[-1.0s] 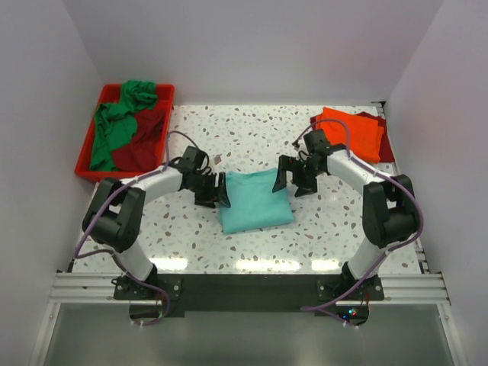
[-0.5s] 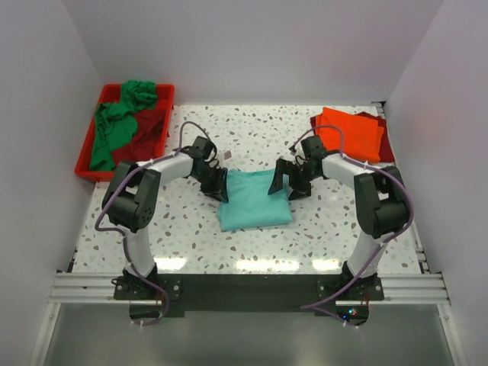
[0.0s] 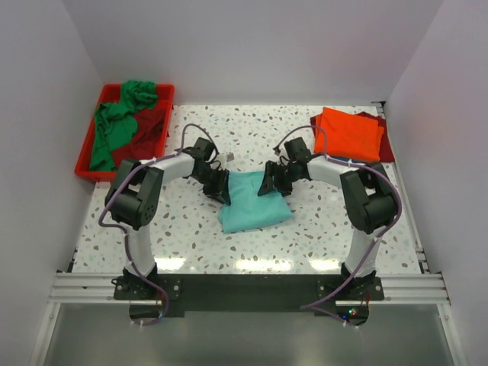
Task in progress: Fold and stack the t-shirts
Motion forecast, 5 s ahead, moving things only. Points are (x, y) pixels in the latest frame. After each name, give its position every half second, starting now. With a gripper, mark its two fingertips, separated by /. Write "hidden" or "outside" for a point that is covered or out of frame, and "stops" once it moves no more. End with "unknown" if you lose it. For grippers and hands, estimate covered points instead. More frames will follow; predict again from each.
teal t-shirt: (255, 201) (265, 185) (279, 161) (306, 143) (326, 126) (335, 125) (340, 129) (344, 133) stops
robot's left gripper: (228, 203)/(231, 203) (217, 185)/(230, 184) (213, 184)/(225, 182) (210, 183)/(223, 182) (208, 188)/(221, 186) (207, 188)/(220, 186) (205, 184)/(218, 182) (203, 176)/(218, 175) (197, 167)/(212, 166) (168, 170)/(191, 165) (151, 178)/(178, 171)
robot's right gripper: (259, 195)/(269, 197) (277, 175)/(278, 175) (292, 146)/(292, 145) (316, 122)/(316, 122) (332, 104)/(333, 104) (344, 113)/(345, 113) (358, 117)/(358, 117) (350, 125)/(377, 126) (344, 129)/(372, 135) (316, 171)/(342, 175) (316, 179)/(342, 182)

